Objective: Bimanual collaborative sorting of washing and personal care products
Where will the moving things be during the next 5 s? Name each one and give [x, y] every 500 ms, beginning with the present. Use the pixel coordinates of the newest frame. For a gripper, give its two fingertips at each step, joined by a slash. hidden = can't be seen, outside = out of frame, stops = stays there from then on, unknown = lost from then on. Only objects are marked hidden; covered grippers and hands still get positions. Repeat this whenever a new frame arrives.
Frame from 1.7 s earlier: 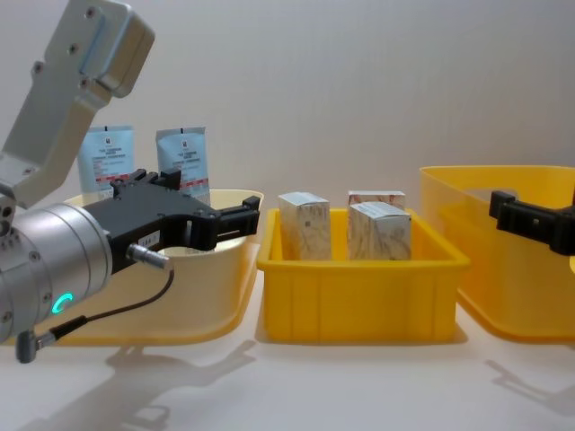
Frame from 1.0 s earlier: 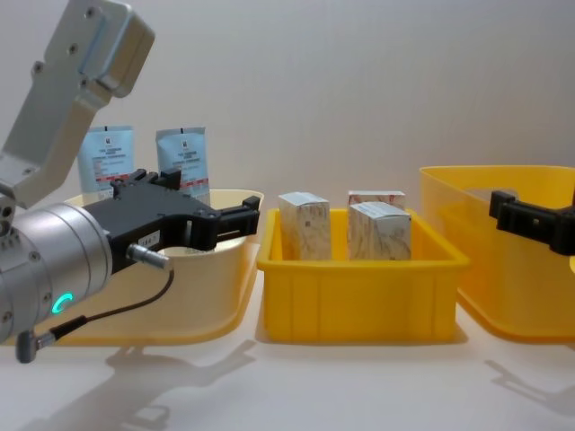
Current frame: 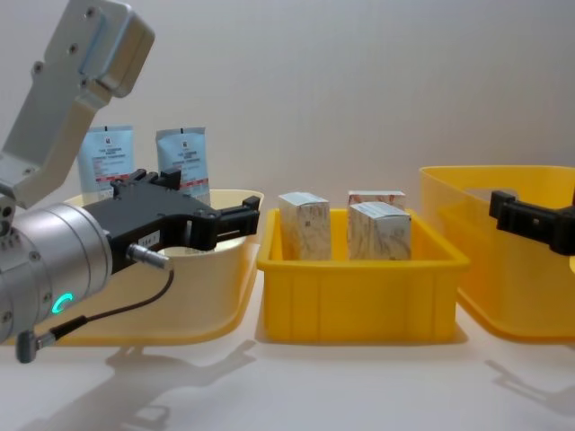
white box with grey floral pattern and blue logo: [379, 263] [379, 263] [379, 263] [379, 263] [379, 263] [379, 263] [379, 263] [379, 263] [379, 263] [385, 261] [394, 259]
right gripper: [494, 205]/[573, 193] [470, 191]/[552, 179] [445, 180]/[527, 169] [417, 183]/[499, 175] [384, 188]/[466, 182] [338, 199]/[420, 194] [333, 198]/[413, 191] [341, 203]/[418, 194] [343, 213]/[417, 203] [353, 217]/[418, 207] [367, 216]/[420, 208]

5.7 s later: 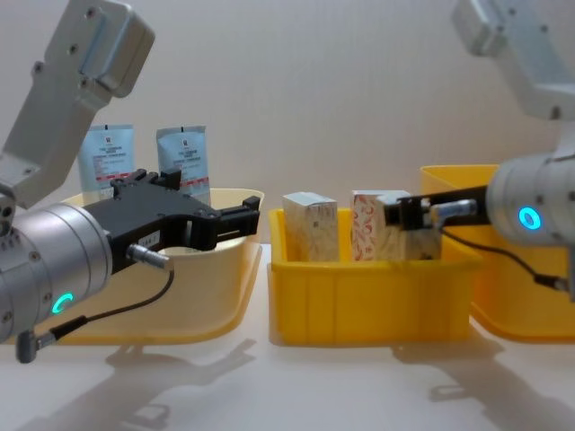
white box with grey floral pattern and blue logo: [407, 255] [435, 175] [488, 116] [549, 63] hidden hidden hidden hidden hidden hidden hidden
left gripper: [176, 180]/[254, 214] [176, 180]/[254, 214] [176, 180]/[254, 214] [176, 180]/[254, 214] [176, 180]/[254, 214] [176, 180]/[254, 214] [176, 180]/[254, 214] [165, 170]/[242, 202] [146, 155]/[222, 183] [128, 139]/[202, 163] [123, 147]/[194, 165]
right gripper: [386, 215]/[424, 209] [423, 135]/[461, 132] [487, 71]/[511, 70] [559, 12]/[564, 12] outside outside outside outside outside outside outside

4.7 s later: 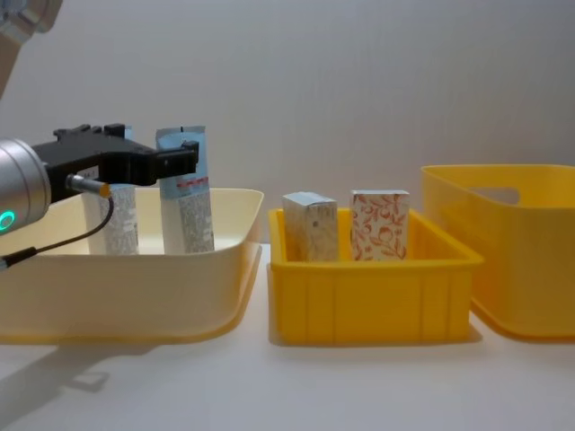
blue and white tube: [187, 215] [187, 215] [187, 215] [188, 215] [192, 215] [194, 215] [194, 212] [198, 184] [227, 98] [279, 27] [338, 6]
left gripper: [120, 133]/[194, 155] [125, 156]/[193, 171] [148, 167]/[213, 180] [165, 175]/[222, 185] [174, 178]/[214, 183] [180, 180]/[211, 183] [180, 177]/[211, 180] [182, 149]/[213, 151] [209, 69]/[239, 66] [257, 0]/[284, 0] [306, 0]/[331, 0]

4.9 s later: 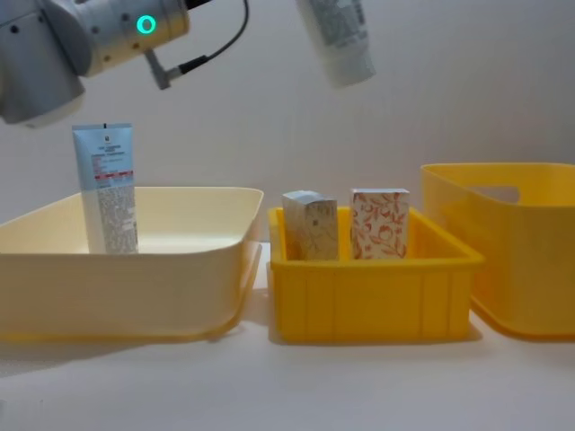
blue and white tube: [329, 4] [367, 14] [376, 22] [379, 27] [384, 30] [384, 33] [378, 37] [375, 40] stops
left gripper: [299, 0]/[323, 0] [331, 0]/[356, 0] [340, 0]/[365, 0] [344, 0]/[368, 0] [349, 0]/[373, 0] [349, 0]/[373, 0] [343, 0]/[367, 0] [340, 0]/[364, 0] stops
right gripper: outside [523, 73]/[571, 74] [493, 63]/[548, 64] [479, 52]/[525, 52] [465, 44]/[500, 42] [438, 37]/[463, 35] [394, 33]/[422, 30] [371, 49]/[399, 43] [355, 64]/[382, 56] [344, 82]/[371, 69] [337, 89]/[365, 73]

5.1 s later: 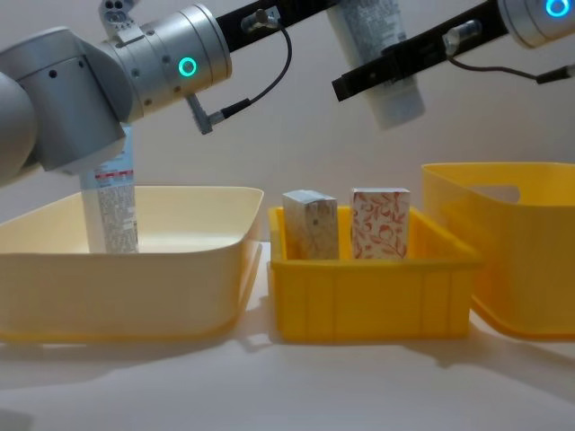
blue and white tube: [372, 40] [369, 40] [368, 40] [368, 40] [368, 41] [368, 41] [369, 41] [417, 20] [519, 13] [544, 56] [563, 187]
right gripper: [336, 90]/[364, 74] [340, 88]/[356, 78] [341, 88]/[355, 79] [340, 88]/[355, 79] [339, 88]/[355, 79] [339, 88]/[354, 79] [340, 87]/[356, 78] [388, 68]/[404, 61] [484, 62]/[502, 57] [516, 102]/[535, 96] [508, 120]/[550, 106]

